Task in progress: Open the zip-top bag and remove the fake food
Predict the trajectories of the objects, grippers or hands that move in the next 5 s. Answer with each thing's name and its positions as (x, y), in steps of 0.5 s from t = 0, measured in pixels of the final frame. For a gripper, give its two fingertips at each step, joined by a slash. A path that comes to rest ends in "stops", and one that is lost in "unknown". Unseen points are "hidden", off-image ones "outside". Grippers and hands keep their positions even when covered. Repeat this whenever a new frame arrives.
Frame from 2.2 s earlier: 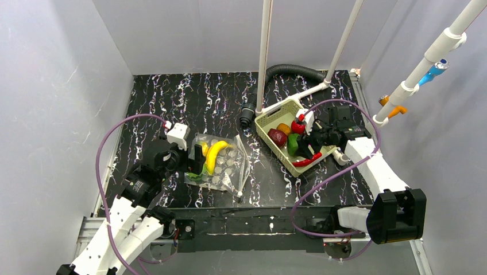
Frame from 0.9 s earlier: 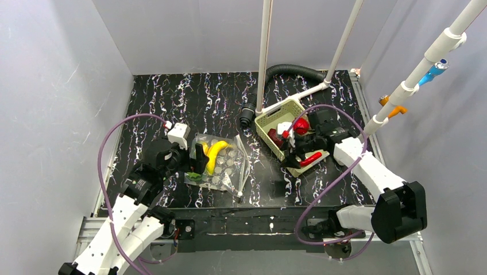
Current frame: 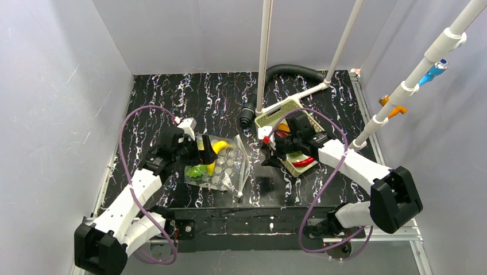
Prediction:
yellow banana bunch: (212, 155) (212, 155) (212, 155) (212, 155) (214, 155) (218, 158) (220, 161) (220, 162) (219, 163) (222, 165) (224, 167)
bright green striped toy melon: (196, 170) (196, 170) (196, 170) (196, 170) (197, 170) (200, 170) (203, 171) (203, 173) (202, 175) (203, 179) (205, 182)
robot's left gripper: (198, 155)/(217, 157) (198, 150)/(216, 150) (201, 147)/(219, 146) (209, 144)/(221, 143) (214, 147)/(218, 147) (223, 151)/(225, 151) (215, 155)/(218, 155) (209, 159)/(210, 159) (211, 162)/(212, 162) (214, 165)/(215, 165) (217, 169)/(217, 169)
robot's right gripper: (261, 164)/(261, 149) (257, 161)/(259, 147) (253, 159)/(256, 147) (248, 165)/(250, 159) (239, 161)/(243, 158) (236, 161)/(242, 158) (235, 161)/(241, 159) (233, 163)/(238, 160) stops

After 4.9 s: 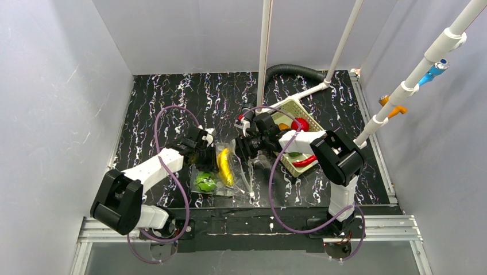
clear dotted zip-top bag: (221, 171) (220, 170) (220, 170) (222, 171) (223, 171) (227, 169) (229, 169) (232, 168) (237, 163) stops
yellow banana bunch: (224, 166) (226, 169) (229, 171) (234, 171) (235, 167) (240, 164) (244, 162) (247, 160) (254, 156) (262, 159) (271, 155)
bright green striped toy melon: (205, 182) (205, 182) (205, 182) (208, 182) (208, 182) (210, 182) (213, 182) (216, 182) (221, 178) stops
dark green toy fruit: hidden hidden hidden hidden hidden (213, 159) (215, 159) (217, 158) (222, 155) stops
robot's left gripper: (218, 170)/(218, 170) (216, 169)/(219, 170) (220, 167)/(223, 167) (222, 167)/(223, 167) (214, 168)/(215, 169) (210, 164)/(216, 165) (212, 163)/(220, 164) stops
robot's right gripper: (230, 164)/(235, 162) (227, 164)/(230, 162) (227, 164)/(233, 161) (227, 167)/(233, 163) (231, 164)/(234, 162) (238, 162)/(240, 160) (241, 160)/(243, 159) (244, 152)/(246, 154) (251, 151)/(254, 152) (262, 158)/(264, 157) (271, 158)/(272, 156)

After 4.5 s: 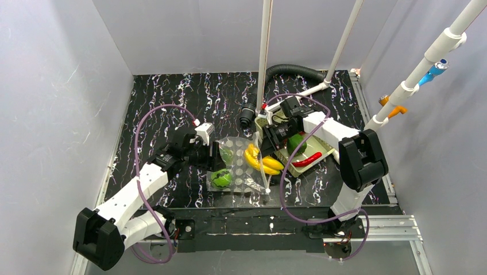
yellow banana bunch: (262, 160) (271, 155) (281, 151) (289, 146) (293, 137) (297, 128) (298, 128) (298, 129) (297, 129) stops
robot's left gripper: (216, 163)/(225, 166) (215, 163)/(225, 167) (211, 159)/(225, 166) (204, 154)/(221, 164) (200, 154)/(217, 164) (192, 150)/(211, 159) stops
robot's right gripper: (258, 157)/(260, 156) (268, 159)/(269, 156) (277, 157)/(278, 153) (287, 150)/(289, 146) (293, 138)/(296, 135) (292, 129)/(296, 126) (293, 127)/(297, 125) (291, 128)/(298, 124) (288, 131)/(301, 124) (289, 130)/(302, 121) (288, 133)/(298, 120)

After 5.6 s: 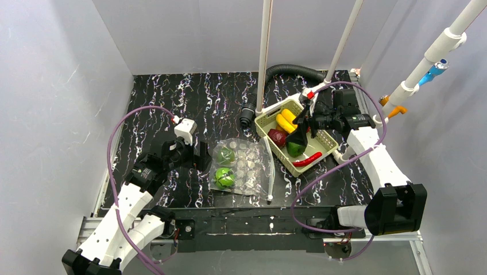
robot's left gripper: (192, 149)/(211, 158) (192, 150)/(211, 158) (191, 150)/(211, 157) (192, 150)/(211, 156) (195, 150)/(213, 156) (196, 151)/(214, 157) (197, 152)/(215, 157) (210, 161)/(225, 158) (216, 161)/(223, 160) (222, 162)/(222, 162) (213, 160)/(224, 158)
robot's right gripper: (285, 138)/(292, 122) (280, 156)/(281, 137) (275, 172)/(274, 151) (274, 180)/(271, 159) (275, 184)/(271, 162) (272, 183)/(268, 163) (273, 177)/(271, 162) (276, 174)/(275, 167) (271, 176)/(270, 171) (260, 172)/(260, 165) (257, 165)/(257, 159)

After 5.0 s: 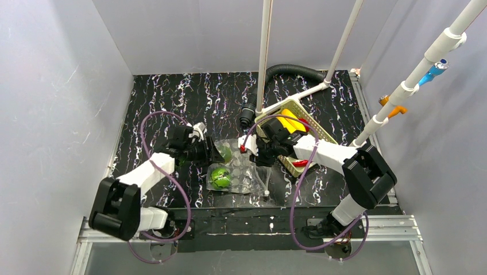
bright green striped toy melon: (221, 178) (216, 177) (214, 176) (219, 177) (226, 179) (227, 179) (228, 179) (231, 178) (233, 177) (229, 179) (229, 179)
robot's left gripper: (217, 163)/(223, 162) (204, 159)/(220, 154) (202, 150)/(216, 147) (213, 147)/(213, 147) (224, 152)/(224, 152) (212, 155)/(221, 151) (199, 165)/(215, 161) (211, 183)/(220, 182) (230, 177)/(230, 177) (218, 183)/(220, 182) (208, 178)/(217, 177)
robot's right gripper: (257, 165)/(257, 159) (258, 166)/(258, 160) (256, 166)/(257, 160) (256, 168)/(257, 161) (253, 169)/(255, 161) (253, 169)/(255, 161) (254, 174)/(255, 165) (254, 175)/(255, 166) (254, 178)/(254, 167) stops

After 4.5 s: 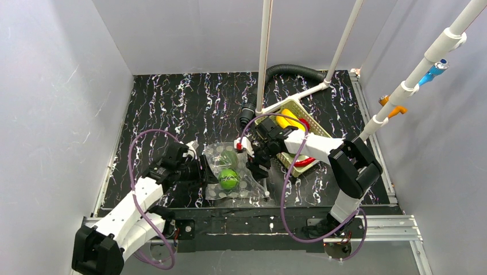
clear dotted zip-top bag: (235, 172) (234, 172) (234, 172) (236, 172) (239, 172) (242, 174) (243, 175) (242, 173) (245, 170) (247, 168) (250, 168)
bright green striped toy melon: (229, 179) (229, 179) (230, 178) (234, 176) (239, 176) (243, 180) (244, 181) (246, 179) (255, 173) (260, 168) (263, 166)
dark green toy fruit: (228, 160) (228, 160) (228, 160) (232, 158) (236, 158) (240, 159) (242, 160) (241, 159) (242, 158) stops
robot's left gripper: (209, 184)/(218, 182) (218, 170)/(220, 170) (219, 181)/(220, 181) (222, 182)/(223, 182) (229, 179)/(230, 179) (237, 176)/(238, 176) (239, 174)/(240, 174) (233, 171)/(233, 171) (227, 169)/(228, 169) (222, 168)/(224, 168) (217, 167)/(222, 167)
robot's right gripper: (253, 180)/(252, 166) (254, 179)/(251, 164) (257, 182)/(251, 166) (257, 183)/(249, 166) (253, 183)/(245, 166) (252, 187)/(243, 168) (250, 193)/(240, 175) (255, 186)/(246, 170) (263, 182)/(254, 164) (266, 179)/(258, 161) (269, 175)/(262, 156)

